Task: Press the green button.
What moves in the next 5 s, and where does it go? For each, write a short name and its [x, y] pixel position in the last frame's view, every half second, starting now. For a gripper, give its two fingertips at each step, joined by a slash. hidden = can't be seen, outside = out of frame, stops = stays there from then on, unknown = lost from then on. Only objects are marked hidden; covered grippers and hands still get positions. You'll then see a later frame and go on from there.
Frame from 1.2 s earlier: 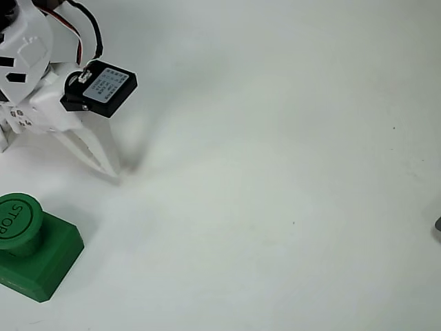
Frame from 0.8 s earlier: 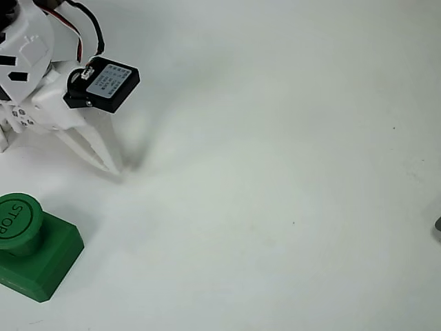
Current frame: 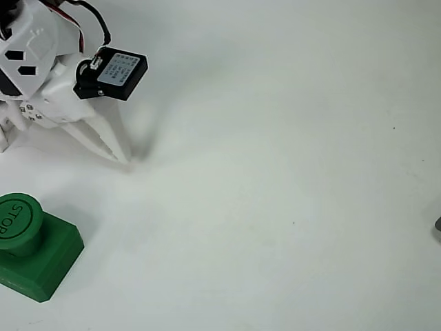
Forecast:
white robot gripper: [127, 163]/[120, 162] [118, 136]/[111, 134] [103, 123]/[95, 119] [68, 144]/[55, 137] [41, 171]/[28, 162] [20, 191]/[9, 184] [12, 208]/[1, 201] [14, 226]/[3, 219] [14, 236]/[4, 229] [14, 221]/[3, 214] [24, 202]/[10, 193]

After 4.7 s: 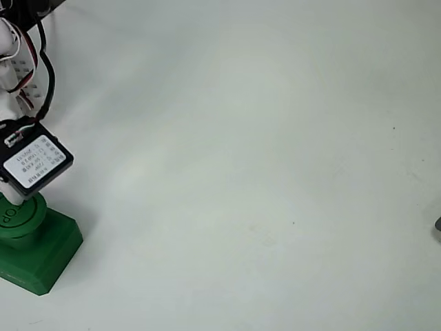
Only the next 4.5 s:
white robot gripper: [17, 204]/[6, 196] [28, 200]/[13, 190] [111, 87]/[96, 83] [140, 74]/[130, 76] [147, 65]/[139, 71] [170, 161]/[161, 159] [126, 174]/[118, 172] [122, 170]/[114, 169] stops

